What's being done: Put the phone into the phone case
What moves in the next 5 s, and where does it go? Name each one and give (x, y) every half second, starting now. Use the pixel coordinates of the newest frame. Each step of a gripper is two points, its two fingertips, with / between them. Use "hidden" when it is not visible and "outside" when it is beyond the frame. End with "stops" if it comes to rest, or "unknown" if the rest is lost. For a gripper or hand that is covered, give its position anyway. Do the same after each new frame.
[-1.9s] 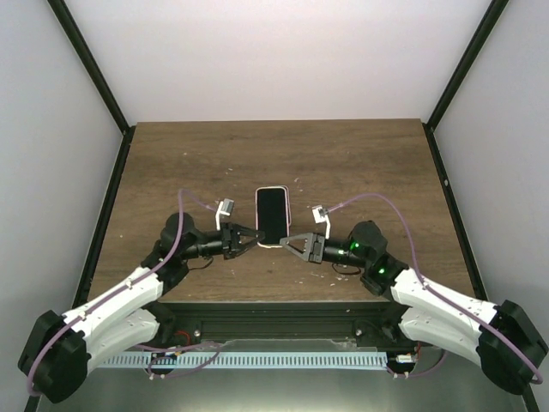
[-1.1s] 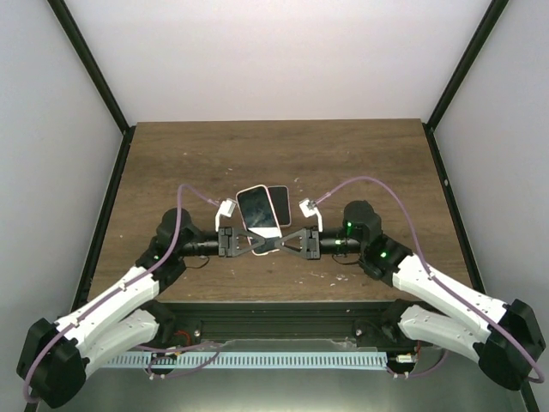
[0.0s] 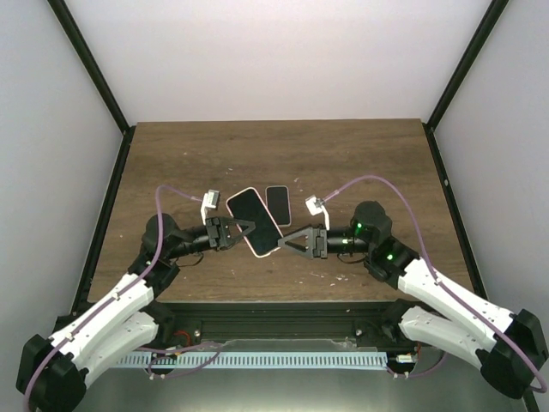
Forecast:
black-screen phone in cream case: (255, 221) (256, 211) (255, 209) (254, 207) (251, 205) (249, 201) (251, 201) (247, 198) stops
robot's left gripper: (255, 226)/(255, 225) (257, 215)/(257, 214) (256, 212)/(256, 211) (254, 210)/(254, 209) (252, 210)/(251, 208) (249, 204)/(248, 203) (249, 202)/(247, 200) stops
robot's right gripper: (279, 242)/(281, 239) (282, 238)/(283, 239) (280, 230)/(280, 231) (278, 227)/(278, 227) (276, 228)/(276, 227) (272, 224)/(273, 220) (270, 221)/(270, 221) (267, 223)/(267, 223) (261, 229)/(261, 218) (266, 222)/(266, 221) (262, 225)/(262, 224)

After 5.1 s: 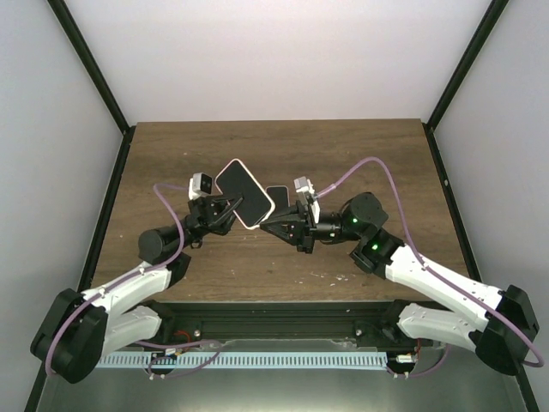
black-screen phone in cream case: (245, 194) (250, 200) (252, 198) (253, 201) (252, 202) (248, 200) (247, 201) (251, 201) (254, 208) (235, 221) (233, 229)
robot's left gripper: (245, 198)/(243, 197) (249, 204)/(247, 203) (251, 202)/(249, 201) (253, 206)/(251, 205) (251, 207)/(249, 205) (248, 206)/(246, 205) (245, 204)/(243, 203) (250, 205)/(248, 204) (264, 212)/(265, 211) (235, 225)/(236, 224) (222, 232)/(234, 221)
robot's right gripper: (260, 225)/(260, 224) (265, 239)/(264, 230) (268, 219)/(269, 213) (273, 224)/(273, 221) (274, 223)/(274, 219) (271, 226)/(271, 224) (268, 229)/(268, 228) (274, 245)/(273, 222) (324, 217)/(340, 197) (328, 214)/(346, 201) (325, 215)/(344, 204)

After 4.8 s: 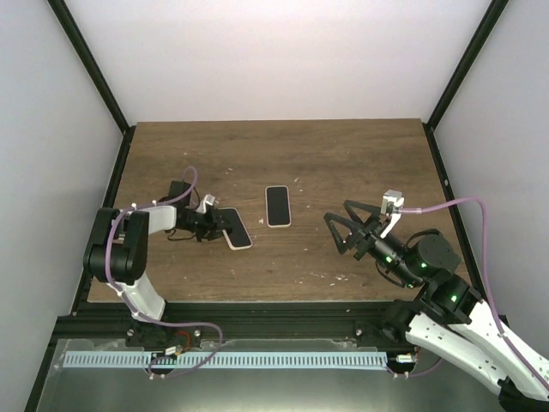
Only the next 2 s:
robot's left gripper: (230, 230)/(234, 224) (200, 228)/(221, 213) (177, 191)/(202, 184) (187, 195)/(206, 200) (196, 202)/(211, 208)
robot's right gripper: (326, 215)/(345, 202) (322, 215)/(344, 213) (336, 207)/(365, 218) (348, 203)/(377, 213) (348, 204)/(377, 214)

